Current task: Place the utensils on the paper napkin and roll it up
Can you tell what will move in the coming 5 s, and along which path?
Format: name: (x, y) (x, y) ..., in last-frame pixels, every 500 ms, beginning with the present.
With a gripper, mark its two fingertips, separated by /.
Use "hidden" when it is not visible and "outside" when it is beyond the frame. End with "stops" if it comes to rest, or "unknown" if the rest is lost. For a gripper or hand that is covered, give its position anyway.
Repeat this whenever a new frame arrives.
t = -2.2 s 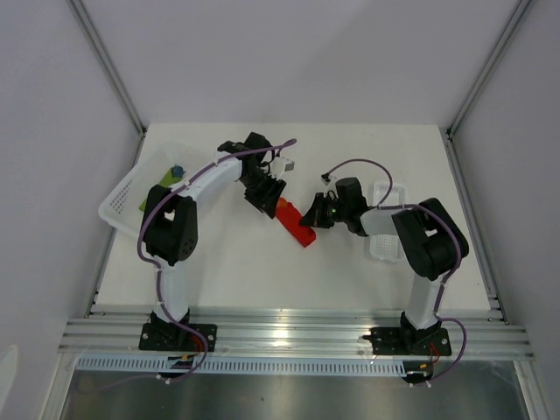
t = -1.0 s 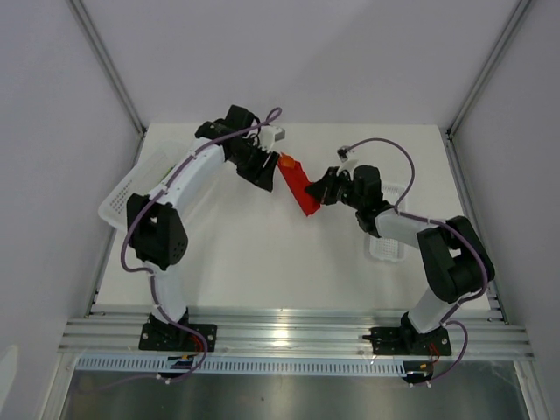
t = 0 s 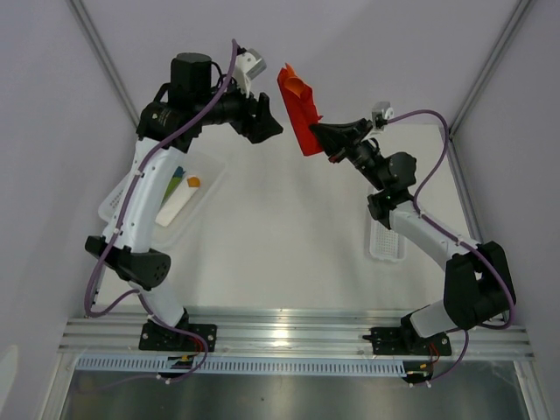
red napkin roll with utensils: (300, 110) (299, 106) (299, 102) (297, 104) (297, 109) (298, 115) (297, 122) (295, 132) (297, 134) (303, 121) (310, 95)
robot's left gripper: (265, 111)/(283, 129) (273, 94)/(291, 115) (292, 101)/(303, 118) (301, 102)/(306, 110) (305, 108)/(305, 108) (306, 116)/(306, 116) (306, 123)/(307, 123) (304, 135)/(304, 135) (303, 140)/(303, 146) (295, 122)/(300, 147) (278, 110)/(289, 136)
robot's right gripper: (311, 124)/(311, 124) (309, 122)/(309, 122) (310, 118)/(310, 118) (307, 118)/(307, 118) (306, 121)/(307, 120) (304, 130)/(308, 122) (295, 136)/(299, 127) (293, 147)/(294, 141) (294, 154)/(294, 151) (297, 144)/(297, 141) (302, 107)/(303, 104)

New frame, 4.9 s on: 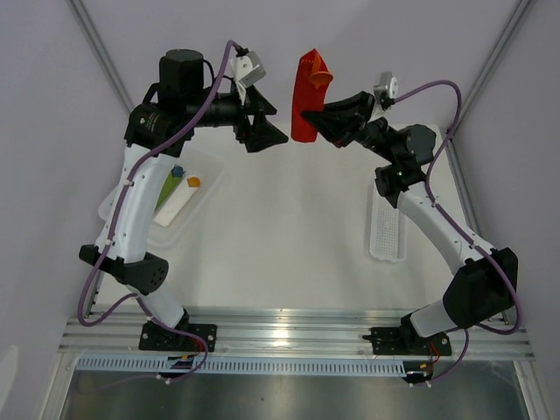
red napkin roll with utensils: (310, 96) (309, 92) (319, 72) (337, 38) (342, 35) (343, 38) (345, 41) (343, 42) (342, 43) (340, 44) (339, 48)
robot's left gripper: (277, 112)/(288, 137) (286, 94)/(295, 126) (287, 89)/(300, 118) (285, 89)/(295, 112) (313, 94)/(316, 109) (310, 96)/(311, 108) (309, 96)/(309, 107) (313, 92)/(313, 101) (314, 90)/(314, 97) (314, 87)/(314, 93) (317, 93)/(317, 93)
robot's right gripper: (302, 111)/(303, 108) (299, 106)/(299, 102) (304, 76)/(305, 74) (332, 22)/(334, 23) (326, 50)/(327, 51) (332, 57)/(334, 58) (333, 51)/(334, 53) (329, 53)/(331, 54) (328, 54)/(329, 55) stops

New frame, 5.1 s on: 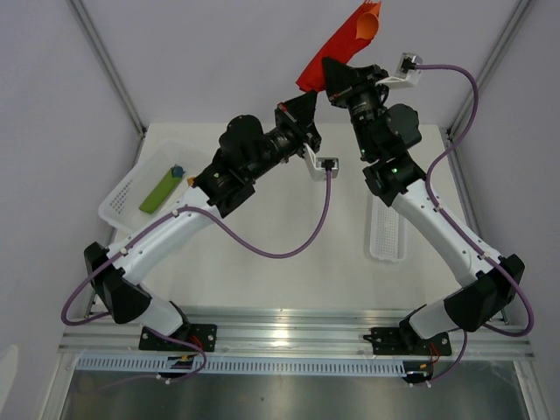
red napkin roll with utensils: (339, 48) (338, 51) (358, 52) (341, 84) (312, 123) (305, 133) (303, 135) (304, 134) (303, 136) (302, 139) (299, 139)
robot's left gripper: (317, 93)/(317, 93) (315, 101)/(315, 101) (312, 110)/(313, 130) (256, 92)/(276, 122) (292, 124)/(299, 156) (305, 125)/(307, 153) (315, 138)/(315, 144) (316, 140)/(316, 140) (314, 144)/(314, 144) (312, 145)/(312, 145) (309, 143)/(309, 143)
robot's right gripper: (326, 58)/(328, 59) (327, 59)/(328, 60) (344, 62)/(346, 62) (334, 101)/(336, 98) (310, 136)/(310, 133) (304, 145)/(304, 142) (302, 148)/(303, 144) (303, 148)/(303, 145) (301, 151)/(301, 148) (300, 155)/(301, 144) (304, 160)/(306, 137)

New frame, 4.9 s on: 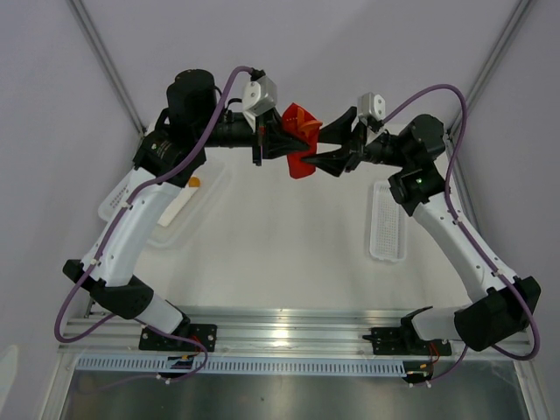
red napkin roll with utensils: (300, 140) (297, 136) (297, 136) (296, 138) (290, 152) (286, 135) stops
robot's left gripper: (310, 145)/(310, 145) (305, 140)/(305, 140) (304, 140)/(304, 140) (304, 141)/(304, 141) (298, 161)/(298, 161) (295, 135)/(295, 135) stops
robot's right gripper: (302, 156)/(303, 138) (319, 166)/(321, 148) (312, 167)/(312, 156) (306, 163)/(306, 161) (311, 171)/(311, 171) (310, 172)/(310, 167) (294, 161)/(295, 153) (294, 163)/(293, 156) (295, 169)/(293, 153) (294, 157)/(293, 138) (284, 153)/(284, 151)

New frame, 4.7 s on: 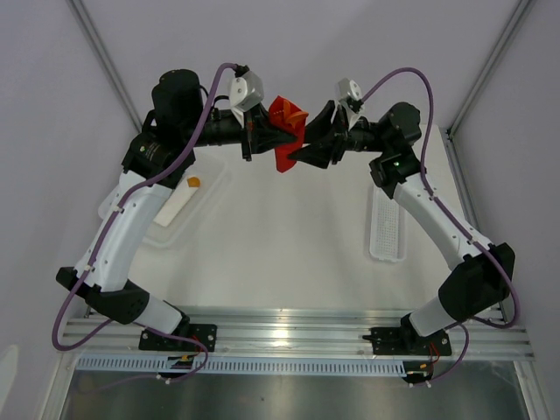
red napkin roll with utensils: (288, 133) (288, 133) (292, 125) (289, 116) (255, 90) (192, 127) (187, 146) (222, 126) (218, 136) (223, 134) (227, 127)
robot's left gripper: (296, 136)/(296, 136) (295, 137)/(295, 137) (293, 131)/(296, 142) (287, 123)/(293, 141) (209, 111)/(239, 132) (138, 173)/(172, 177) (141, 187)/(166, 193) (178, 149)/(202, 168) (213, 135)/(225, 155) (224, 137)/(233, 149) (228, 132)/(235, 142)
robot's right gripper: (287, 154)/(286, 141) (284, 154)/(284, 153) (285, 147)/(285, 146) (284, 140)/(284, 139) (250, 109)/(250, 109) (186, 140)/(187, 141) (180, 166)/(181, 166) (220, 149)/(220, 149) (217, 158)/(217, 157) (220, 156)/(220, 156) (224, 149)/(224, 148)

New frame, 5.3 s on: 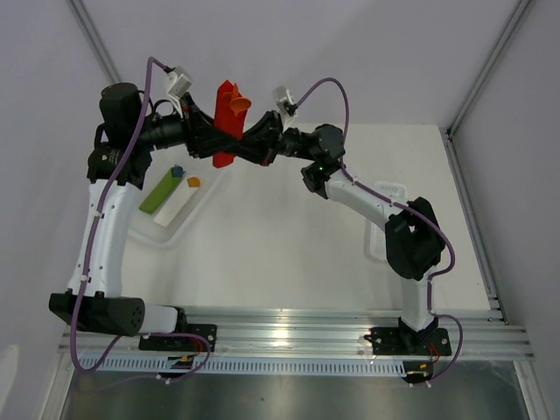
red napkin roll with utensils: (228, 123) (228, 124) (228, 127) (207, 135) (183, 173) (183, 192) (185, 207) (185, 211) (185, 215) stops
robot's left gripper: (234, 132)/(239, 139) (236, 131)/(240, 137) (238, 133)/(239, 135) (216, 143)/(217, 144) (187, 182)/(188, 183) (186, 199)/(187, 199) (190, 217)/(191, 217) (189, 217)/(192, 217) (186, 223)/(191, 224) (181, 217)/(189, 219) (173, 207)/(183, 211)
robot's right gripper: (223, 147)/(223, 146) (222, 148)/(222, 147) (222, 150)/(222, 149) (233, 158)/(234, 146) (249, 168)/(252, 157) stops

